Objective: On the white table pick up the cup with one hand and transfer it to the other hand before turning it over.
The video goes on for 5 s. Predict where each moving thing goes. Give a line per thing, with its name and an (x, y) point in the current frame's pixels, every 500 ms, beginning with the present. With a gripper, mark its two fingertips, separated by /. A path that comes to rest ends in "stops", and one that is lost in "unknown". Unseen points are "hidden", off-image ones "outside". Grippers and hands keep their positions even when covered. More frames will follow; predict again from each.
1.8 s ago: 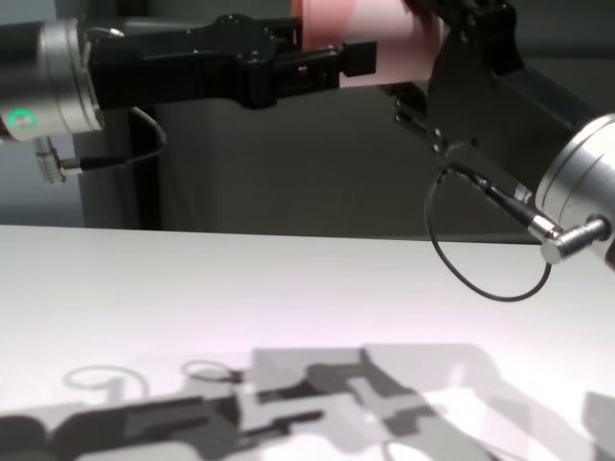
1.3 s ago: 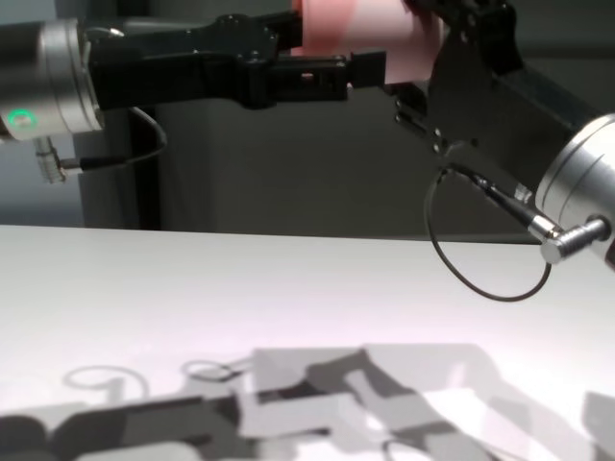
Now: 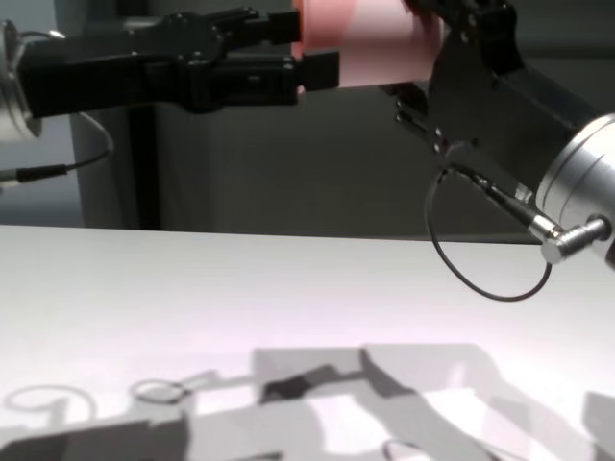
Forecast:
robot's left gripper: (284, 11)/(322, 47) outside/(217, 28) outside/(140, 17) (30, 5)/(102, 32) (27, 51)/(98, 79) (52, 111)/(120, 141) (62, 165)/(128, 195) (62, 182)/(127, 212) stops
robot's right gripper: outside/(387, 63) outside/(387, 63) outside/(387, 63) outside/(387, 63) outside/(387, 63) outside/(387, 63) outside/(387, 63) outside/(387, 63) outside/(387, 63) outside/(387, 63) outside/(399, 73)

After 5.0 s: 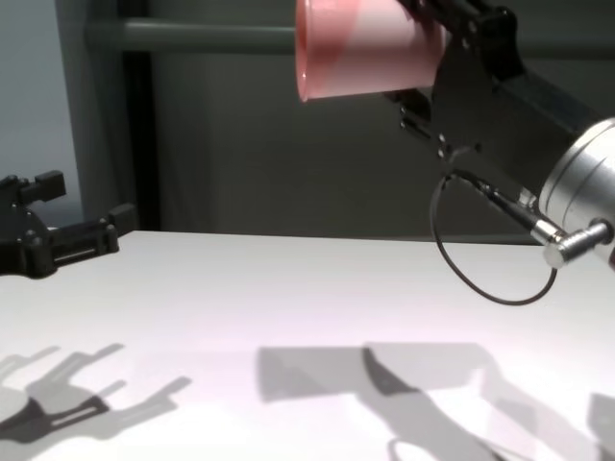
pink plastic cup: (370, 44) (407, 67) (438, 69) (448, 66) (452, 91) (448, 135) (424, 190) (405, 225) (389, 258) (379, 285) (377, 302)
robot's right gripper: outside/(399, 73) (445, 7)/(439, 87) (467, 4)/(474, 80) (470, 3)/(494, 69) (463, 23)/(505, 75) (434, 80)/(488, 110) (410, 142)/(468, 154) (391, 183)/(449, 186) (362, 223)/(420, 221) (351, 253)/(408, 247) (346, 271)/(403, 264)

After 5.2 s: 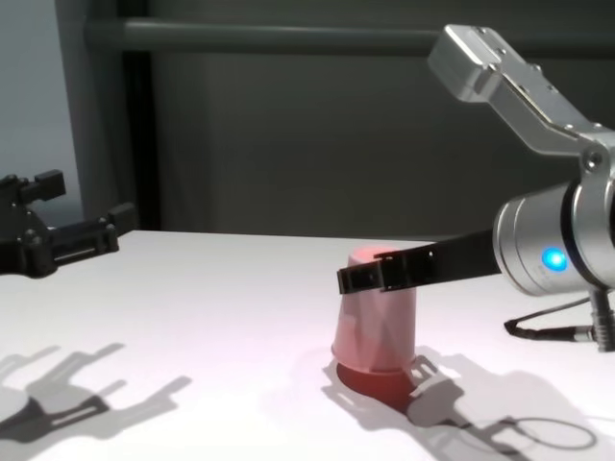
pink plastic cup: (376, 311) (379, 311) (380, 325) stops
robot's right gripper: (345, 275)/(402, 267) (347, 277)/(404, 269) (344, 278)/(409, 269) (338, 278)/(414, 268) (337, 276)/(414, 265) (334, 243)/(411, 234) (343, 172)/(422, 164) (384, 143)/(463, 132) (434, 193)/(509, 181) (449, 238)/(521, 227) (459, 253)/(531, 241)

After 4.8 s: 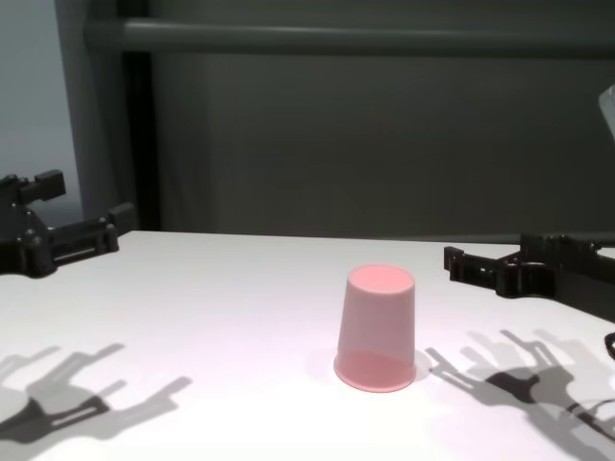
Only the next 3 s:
robot's right gripper: (453, 249)/(525, 237) (468, 255)/(541, 243) (486, 252)/(561, 242) stops

